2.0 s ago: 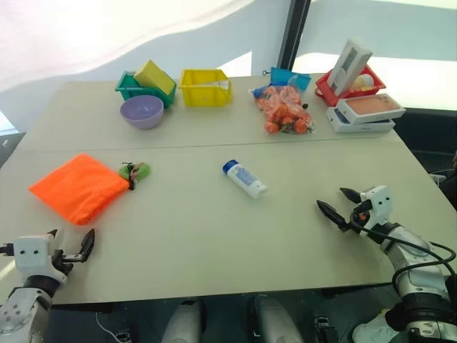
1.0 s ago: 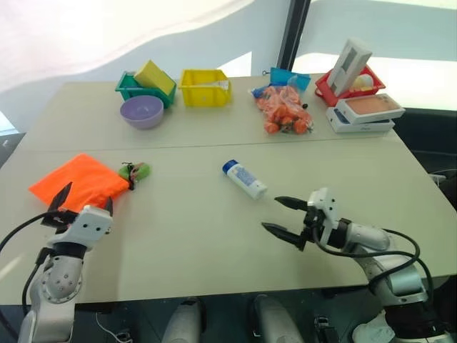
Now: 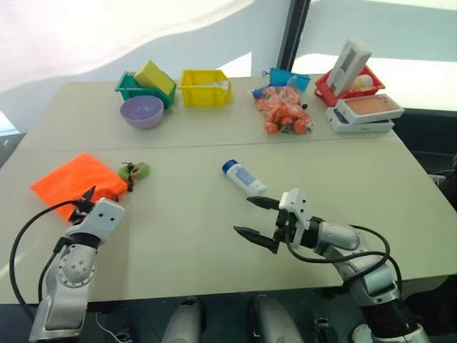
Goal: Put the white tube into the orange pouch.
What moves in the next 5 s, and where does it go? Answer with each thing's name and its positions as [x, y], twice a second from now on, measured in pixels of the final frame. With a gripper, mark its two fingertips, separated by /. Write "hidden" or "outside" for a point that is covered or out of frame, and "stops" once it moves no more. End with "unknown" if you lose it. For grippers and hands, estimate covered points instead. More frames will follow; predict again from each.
orange drawstring pouch: [80, 188] [80, 188] [80, 186] [80, 185] [79, 185] [78, 185] [79, 185] [80, 184] [80, 184] [80, 183] [139, 183]
left gripper: [95, 186]/[118, 197] [71, 189]/[107, 204] [50, 193]/[89, 209] [53, 195]/[91, 212] [61, 182]/[97, 202] [63, 181]/[97, 201] [66, 182]/[98, 204] [71, 182]/[101, 204] [84, 182]/[102, 195] [96, 182]/[103, 186] [161, 163]/[165, 166]
right gripper: [246, 199]/[233, 227] [246, 199]/[233, 228] [246, 199]/[233, 228] [246, 198]/[233, 226] [245, 197]/[232, 226] [241, 197]/[227, 226] [238, 197]/[223, 225] [234, 197]/[219, 226] [234, 197]/[219, 226] [233, 197]/[219, 227] [250, 179]/[236, 207]

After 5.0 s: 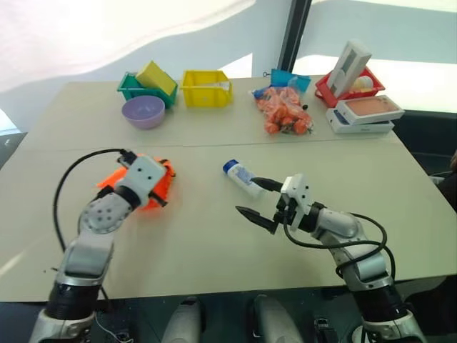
orange drawstring pouch: [139, 183] [191, 184] [186, 186] [185, 188] [187, 187] [191, 187] [191, 187] [191, 185] [179, 176] [184, 175] [192, 177]
white tube with blue cap: [245, 179] [245, 179] [245, 179] [245, 177] [256, 197] [224, 217] [220, 209] [212, 196] hidden hidden hidden
left gripper: [161, 163]/[165, 166] [198, 167]/[201, 170] [189, 175]/[192, 177] [188, 180]/[190, 182] [192, 177]/[194, 179] [199, 181]/[201, 183] [201, 184]/[203, 186] [208, 187]/[211, 189] [203, 186]/[206, 189] [206, 185]/[208, 188] [210, 184]/[213, 186]
right gripper: [250, 179]/[236, 207] [270, 171]/[251, 190] [262, 174]/[242, 190] [259, 177]/[242, 186] [274, 199]/[258, 211] [242, 214]/[230, 232] [236, 207]/[225, 222] [222, 191]/[212, 204] [200, 181]/[193, 189] [202, 179]/[194, 189] [206, 179]/[198, 191]

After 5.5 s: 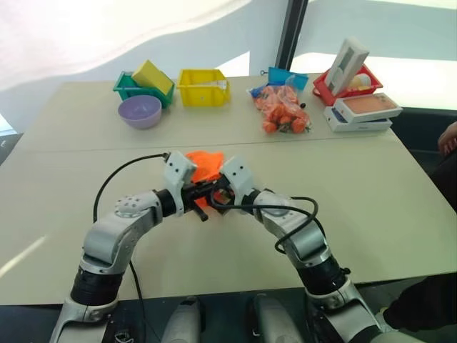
orange drawstring pouch: [199, 178] [195, 176] [194, 177] [201, 176] [204, 183] [205, 184] [205, 185] [205, 186] [204, 186] [204, 184] [203, 182]
green plush charm: [220, 194] [218, 190] [221, 186] [231, 190] [258, 175] [257, 176] [256, 177] [256, 177] [256, 177] [257, 180] [257, 182]
left gripper: [214, 182]/[217, 185] [189, 174]/[192, 176] [181, 171]/[184, 174] [169, 164]/[190, 173] [183, 156]/[201, 169] [205, 162]/[219, 181] [226, 171]/[237, 195] [243, 178]/[251, 207] [246, 189]/[248, 194] [210, 184]/[218, 192] [174, 180]/[189, 190]
right gripper: [210, 179]/[201, 193] [231, 178]/[216, 199] [231, 178]/[212, 199] [231, 182]/[228, 186] [262, 168]/[259, 172] [261, 168]/[259, 172] [261, 168]/[258, 173] [260, 169]/[257, 173] [260, 169]/[257, 174] [275, 175]/[268, 184] [291, 181]/[278, 195]

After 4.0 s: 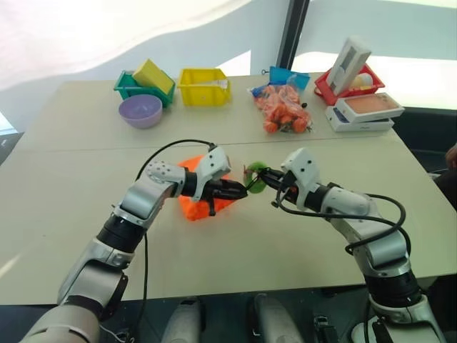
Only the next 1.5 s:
left gripper: [246, 189]/[248, 194] [210, 184]/[218, 192] [174, 180]/[189, 190] [134, 182]/[155, 191]
right gripper: [260, 169]/[257, 174] [275, 175]/[268, 184] [291, 181]/[278, 195] [311, 183]/[294, 199]

